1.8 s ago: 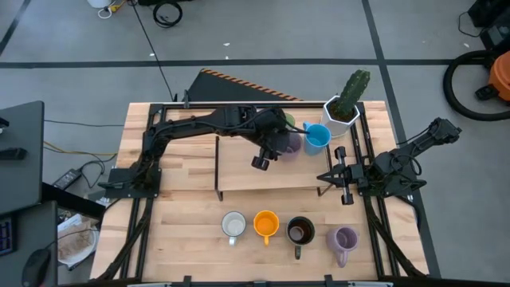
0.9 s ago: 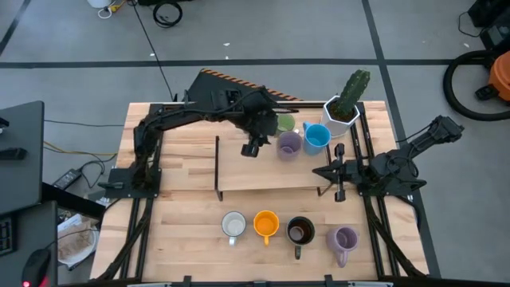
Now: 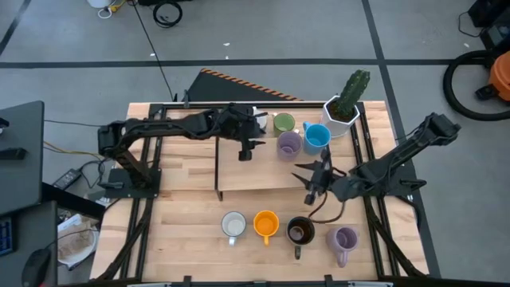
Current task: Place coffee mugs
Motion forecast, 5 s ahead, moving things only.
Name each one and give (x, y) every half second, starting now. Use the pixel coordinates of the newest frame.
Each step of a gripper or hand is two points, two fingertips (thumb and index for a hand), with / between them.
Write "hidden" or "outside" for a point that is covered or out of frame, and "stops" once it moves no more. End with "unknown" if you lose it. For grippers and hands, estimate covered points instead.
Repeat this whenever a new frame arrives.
robot's left gripper: (266, 133)/(265, 142) (273, 138)/(271, 149) (277, 143)/(275, 154) (277, 147)/(274, 158) (273, 152)/(270, 163) (272, 146)/(270, 157) (270, 147)/(269, 158) (270, 144)/(268, 155) (272, 137)/(270, 148) (275, 138)/(274, 149) (279, 135)/(278, 146)
robot's right gripper: (291, 173)/(294, 165) (292, 169)/(298, 156) (292, 166)/(298, 153) (292, 171)/(297, 158) (292, 170)/(298, 158) (291, 175)/(295, 162) (283, 176)/(288, 164) (283, 168)/(288, 156) (294, 168)/(298, 155) (309, 150)/(314, 137) (311, 147)/(316, 135)

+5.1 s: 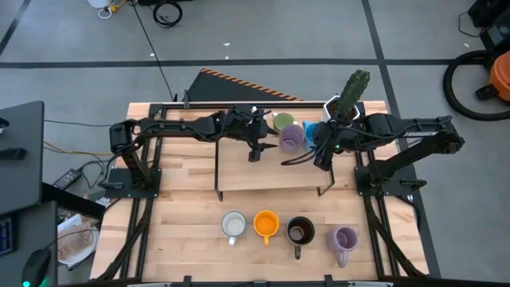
human hand: outside outside outside outside (223, 285)/(203, 277) (228, 283)/(211, 278) (232, 280)/(218, 279) (237, 278)/(224, 277) (240, 277)/(228, 274) (240, 278)/(228, 275) (234, 278)/(224, 276)
robot's left gripper: (278, 134)/(277, 145) (264, 129)/(264, 140) (256, 122)/(256, 130) (252, 122)/(251, 129) (253, 124)/(250, 130) (251, 126)/(248, 132) (248, 126)/(247, 129) (248, 124)/(245, 128) (247, 122)/(242, 127) (248, 125)/(243, 129) (245, 126)/(244, 126)
robot's right gripper: (311, 148)/(316, 136) (314, 150)/(319, 137) (312, 168)/(315, 154) (312, 179)/(314, 165) (310, 188)/(313, 174) (309, 192)/(312, 178) stops

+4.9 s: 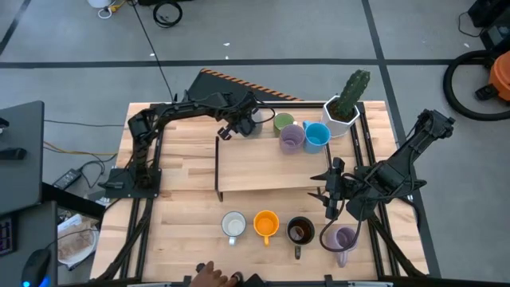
white and teal mug: (251, 124) (248, 114) (248, 121) (248, 137) (251, 146) (254, 147) (257, 146) (262, 143) (265, 142) stops
robot's left gripper: (246, 126)/(244, 127) (243, 119)/(242, 119) (240, 120)/(239, 121) (236, 149)/(235, 150) (239, 152)/(238, 153) (245, 149)/(241, 153) (249, 142)/(242, 148) (253, 133)/(248, 139) (257, 125)/(252, 131) (250, 118)/(248, 126) (244, 117)/(244, 120)

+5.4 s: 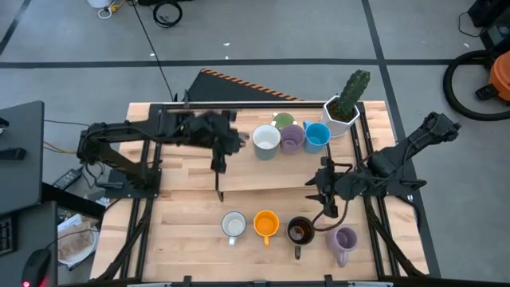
large lavender mug: (343, 242) (343, 242) (343, 242) hidden hidden hidden hidden hidden (300, 187) (305, 179) (312, 168)
robot's left gripper: (245, 144)/(245, 145) (239, 173)/(238, 175) (231, 196)/(231, 197) (228, 202)/(228, 204) (230, 192)/(230, 193) (229, 175)/(229, 177) (220, 161)/(220, 161) (210, 168)/(210, 168) stops
robot's right gripper: (306, 198)/(305, 186) (303, 218)/(303, 206) (328, 238)/(330, 226) (342, 246)/(346, 236) (338, 253)/(342, 243) (338, 249)/(339, 247) (342, 239)/(343, 237) (315, 214)/(316, 213) (303, 197)/(304, 195) (302, 183)/(303, 182) (313, 180)/(314, 179)

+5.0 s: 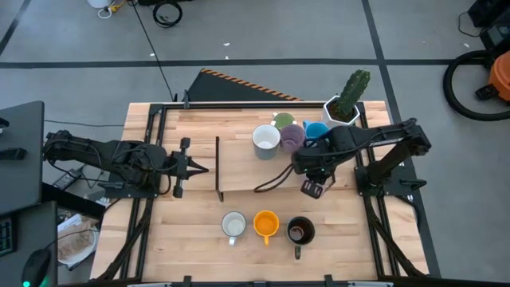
robot's left gripper: (209, 170)/(209, 171) (209, 170)/(209, 171) (209, 170)/(209, 171) (209, 172)/(209, 172) (205, 187)/(205, 188) stops
robot's right gripper: (313, 180)/(314, 179) (311, 176)/(312, 173) (309, 174)/(312, 168) (313, 173)/(316, 165) (316, 171)/(321, 164) (310, 214)/(314, 207) (301, 246)/(305, 239) (295, 250)/(297, 245) (292, 247)/(298, 237) (294, 249)/(298, 241) (303, 247)/(304, 245)

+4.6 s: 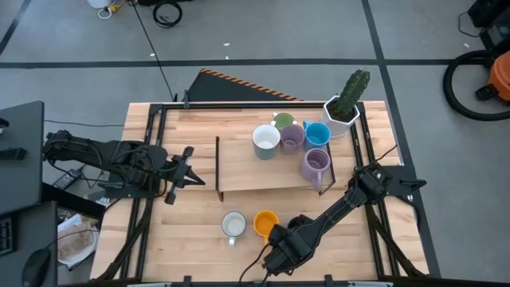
dark green mug: (300, 231) (304, 234) (293, 230) (280, 210) (272, 191) (272, 178) (288, 169) (290, 169) (287, 166) (285, 164) (284, 163)
robot's left gripper: (206, 184)/(206, 184) (206, 186)/(206, 186) (207, 185)/(207, 186) (208, 180)/(208, 181) (206, 173)/(206, 174) (205, 174)/(205, 174) (205, 174)/(205, 174) (206, 174)/(206, 174) (206, 174)/(206, 174) (212, 174)/(212, 174) (234, 185)/(234, 186)
robot's right gripper: (294, 248)/(297, 242) (304, 247)/(305, 246) (293, 249)/(294, 247) (285, 224)/(285, 222) (278, 202)/(278, 200) (277, 189)/(277, 187) (294, 180)/(295, 178) (294, 181)/(294, 179) (293, 178)/(294, 175) (292, 180)/(293, 174) (292, 184)/(295, 175)

